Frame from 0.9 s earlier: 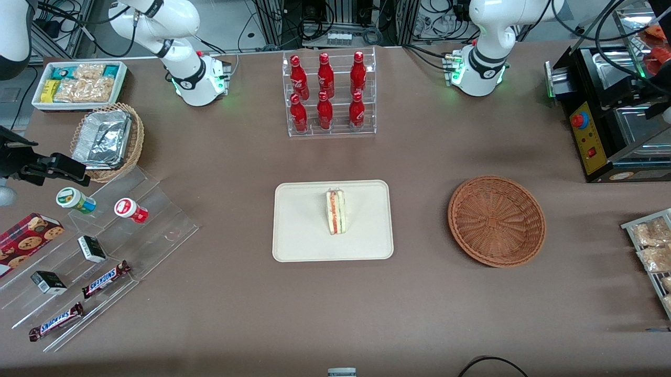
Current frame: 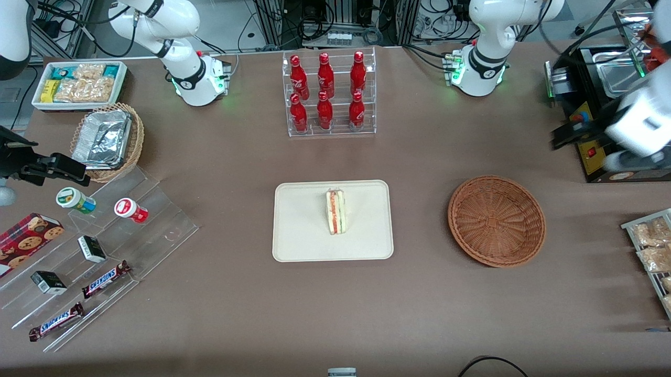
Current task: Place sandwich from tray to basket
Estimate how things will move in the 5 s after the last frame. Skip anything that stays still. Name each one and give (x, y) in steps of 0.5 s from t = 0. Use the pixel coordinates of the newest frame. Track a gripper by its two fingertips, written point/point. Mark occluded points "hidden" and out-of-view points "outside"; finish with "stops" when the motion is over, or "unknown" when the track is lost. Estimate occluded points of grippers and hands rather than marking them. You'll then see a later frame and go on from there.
triangular sandwich: (335, 212) (335, 212) (335, 212) (335, 212) (335, 212) (335, 212) (357, 219) (381, 227) (404, 235) (460, 228) (513, 220)
gripper: (555, 145)/(597, 142) (452, 185)/(487, 178) (376, 200)/(407, 192) (336, 200)/(366, 194) (323, 198)/(351, 194) (322, 198)/(350, 194) (327, 201)/(345, 198) (336, 211)/(343, 209) (387, 216)/(391, 213) (473, 209)/(476, 204) (515, 212)/(518, 207)

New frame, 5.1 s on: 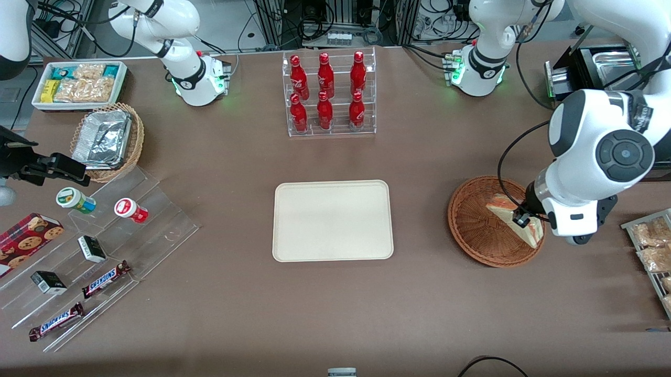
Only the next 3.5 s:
triangular sandwich: (518, 220) (505, 225) (499, 225) stops
gripper: (518, 212)/(522, 208) (502, 216)/(505, 212) (502, 216)/(504, 213) (499, 215)/(502, 212) (498, 223)/(509, 209) (521, 209)/(543, 183) (562, 151)/(601, 129) (588, 115)/(634, 110)

